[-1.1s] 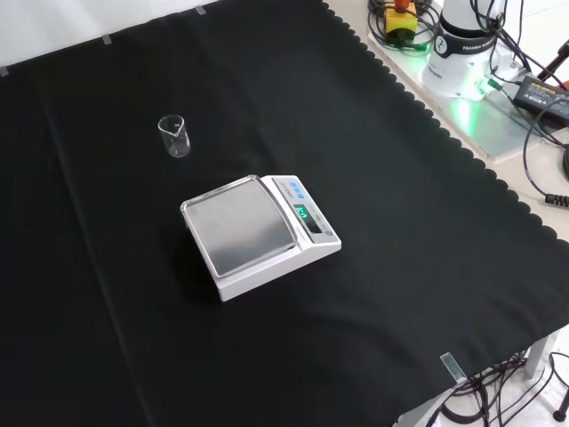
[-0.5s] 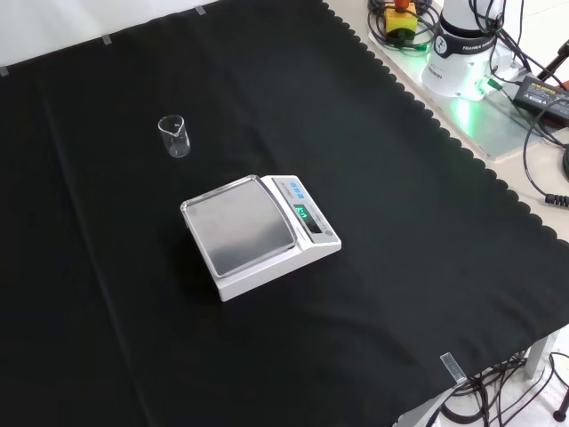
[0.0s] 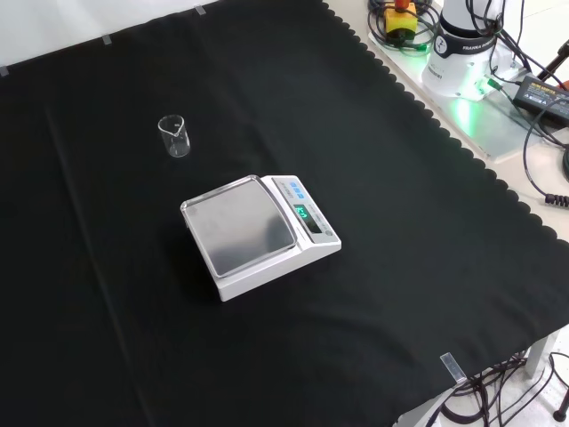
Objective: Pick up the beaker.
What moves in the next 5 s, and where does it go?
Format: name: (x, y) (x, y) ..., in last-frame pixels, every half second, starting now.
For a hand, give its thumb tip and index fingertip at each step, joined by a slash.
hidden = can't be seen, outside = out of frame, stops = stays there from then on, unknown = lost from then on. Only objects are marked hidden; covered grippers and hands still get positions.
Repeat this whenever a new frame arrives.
white five-fingered robot hand: outside (232, 4)/(166, 0) (212, 27)/(146, 7) (197, 55)/(131, 29) (194, 85)/(130, 61) (193, 119)/(132, 97) (187, 133)/(130, 110) (186, 142)/(131, 119) (192, 150)/(135, 130) (199, 148)/(153, 135) (196, 141)/(159, 133)

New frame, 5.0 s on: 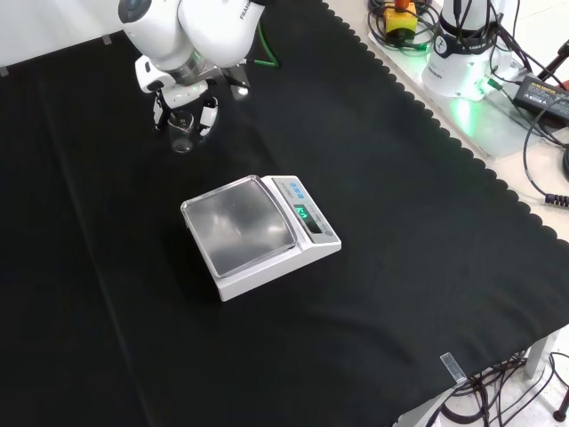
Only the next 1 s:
small clear glass beaker: (181, 132) (180, 126) (180, 119)
white five-fingered robot hand: (196, 141)/(159, 133) (195, 136)/(157, 127) (195, 128)/(156, 120)

